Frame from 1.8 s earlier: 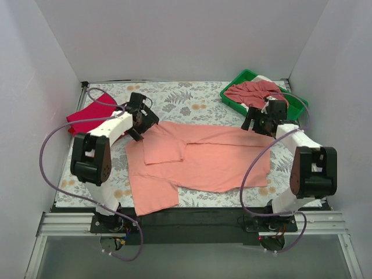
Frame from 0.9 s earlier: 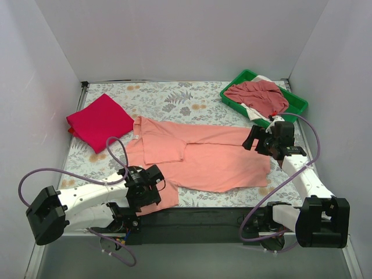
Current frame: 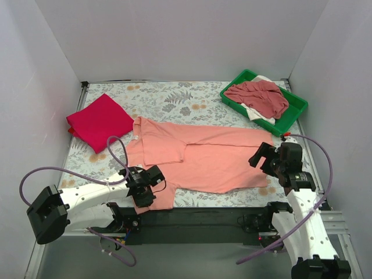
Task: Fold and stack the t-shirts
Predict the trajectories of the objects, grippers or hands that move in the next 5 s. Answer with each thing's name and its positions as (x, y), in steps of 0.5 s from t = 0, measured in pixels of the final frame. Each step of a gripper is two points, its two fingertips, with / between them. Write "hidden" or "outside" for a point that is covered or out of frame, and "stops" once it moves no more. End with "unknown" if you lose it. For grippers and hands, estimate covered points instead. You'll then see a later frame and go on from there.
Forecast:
salmon pink t-shirt: (194, 159) (195, 158) (195, 158) (195, 158) (195, 158) (195, 157) (195, 156) (198, 154) (200, 150) (201, 147) (200, 146)
robot's left gripper: (147, 205)/(149, 205) (150, 200)/(151, 200) (153, 195)/(155, 194) (154, 194)/(155, 194) (154, 195)/(155, 194) (152, 194)/(154, 194) (152, 193)/(153, 193) (156, 182)/(157, 182) (157, 160)/(158, 159) (158, 141)/(159, 141) (157, 132)/(158, 132)
robot's right gripper: (250, 160)/(267, 168) (246, 178)/(262, 189) (256, 180)/(267, 192) (260, 181)/(263, 186) (261, 183)/(261, 183) (268, 179)/(268, 179) (275, 184)/(275, 184) (273, 181)/(273, 181) (273, 169)/(273, 169) (272, 158)/(272, 158) (271, 151)/(271, 151)

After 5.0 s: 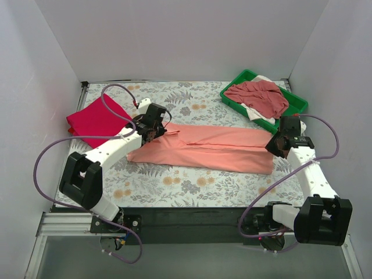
salmon pink t-shirt: (200, 146) (199, 146) (199, 146) (199, 146) (199, 146) (197, 145) stops
robot's left gripper: (158, 131)/(159, 130) (157, 131)/(159, 130) (150, 128)/(164, 120) (157, 148)/(172, 140) (158, 143)/(172, 135) (149, 130)/(162, 121) (151, 126)/(164, 117) (150, 115)/(161, 104) (141, 116)/(151, 104) (153, 129)/(168, 118) (161, 133)/(175, 124)
robot's right gripper: (270, 150)/(270, 150) (268, 148)/(268, 148) (257, 133)/(273, 143) (240, 149)/(254, 155) (237, 152)/(252, 157) (240, 151)/(256, 155) (242, 154)/(258, 158) (244, 154)/(261, 158) (246, 152)/(263, 157) (237, 134)/(253, 136) (227, 136)/(243, 138)

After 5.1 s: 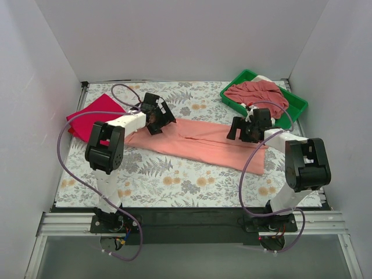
salmon pink t-shirt: (195, 143) (204, 146) (205, 146) (200, 144) (198, 144) (198, 144) (198, 144) (198, 144) (198, 144) (198, 144) (197, 151)
robot's left gripper: (162, 132)/(176, 123) (178, 117)/(190, 108) (193, 110)/(203, 100) (202, 105)/(210, 94) (203, 102)/(211, 91) (199, 95)/(210, 85) (178, 91)/(193, 83) (167, 177)/(183, 171) (166, 194)/(175, 190) (173, 195)/(174, 195) (174, 212)/(175, 211)
robot's right gripper: (227, 137)/(243, 139) (223, 157)/(238, 158) (209, 177)/(222, 176) (196, 182)/(208, 179) (193, 180)/(205, 177) (199, 170)/(214, 166) (215, 163)/(232, 161) (215, 183)/(231, 181) (211, 196)/(224, 195) (214, 199)/(220, 199) (217, 208)/(217, 208)

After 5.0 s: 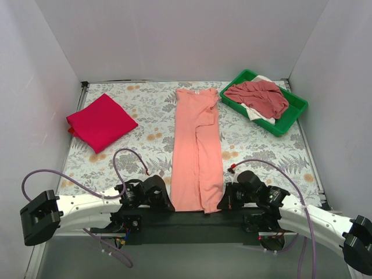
salmon pink t-shirt: (197, 152) (196, 152) (195, 139) (196, 134) (196, 132) stops
robot's left gripper: (173, 210)/(174, 210) (178, 204)/(179, 204) (182, 172)/(184, 172) (181, 146)/(182, 146) (181, 134)/(183, 133) (179, 133)/(180, 132) (175, 135)/(184, 131) (171, 136)/(187, 129) (166, 167)/(179, 160) (171, 168)/(176, 165) (174, 167)/(175, 166)
robot's right gripper: (218, 207)/(218, 207) (214, 203)/(214, 203) (212, 173)/(212, 173) (212, 152)/(212, 152) (211, 140)/(211, 140) (209, 137)/(209, 137) (205, 135)/(217, 136) (212, 139)/(228, 140) (216, 163)/(231, 165) (219, 166)/(225, 167) (218, 167)/(221, 167)

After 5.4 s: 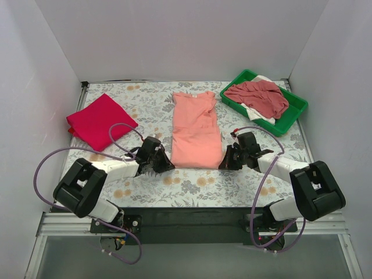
salmon pink t-shirt: (196, 131) (191, 149) (189, 156) (189, 147) (189, 141) (190, 137) (189, 134) stops
robot's left gripper: (173, 168)/(174, 167) (170, 192)/(171, 191) (169, 202)/(169, 201) (172, 177)/(173, 176) (168, 149)/(169, 149) (165, 125)/(166, 125) (161, 117)/(162, 116) (161, 118)/(162, 117) (154, 124)/(167, 113) (151, 125)/(164, 115) (149, 143)/(162, 132)
robot's right gripper: (219, 167)/(219, 167) (218, 187)/(218, 187) (218, 195)/(218, 195) (217, 168)/(217, 168) (220, 140)/(220, 140) (218, 122)/(218, 122) (212, 111)/(212, 111) (208, 111)/(208, 111) (200, 106)/(211, 108) (209, 113)/(223, 113) (225, 149)/(240, 150)

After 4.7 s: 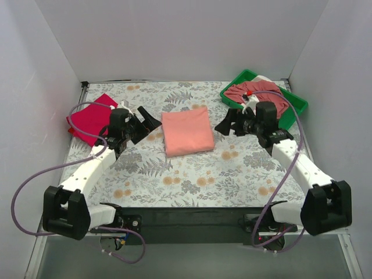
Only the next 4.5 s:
salmon pink t-shirt: (188, 132) (188, 132) (188, 132) (188, 132) (186, 132) (171, 128) (152, 117) (135, 108) (123, 101) (109, 106)
robot's left gripper: (148, 134)/(161, 123) (151, 144)/(164, 133) (157, 137)/(171, 128) (167, 134)/(175, 130) (169, 133)/(171, 132) (150, 128)/(152, 127) (131, 112)/(133, 111) (119, 97)/(121, 97) (114, 88)/(116, 87) (94, 91)/(96, 90)
robot's right gripper: (215, 127)/(229, 126) (228, 151)/(243, 152) (232, 153)/(247, 153) (234, 151)/(250, 152) (237, 152)/(254, 153) (243, 153)/(260, 156) (242, 153)/(260, 157) stops

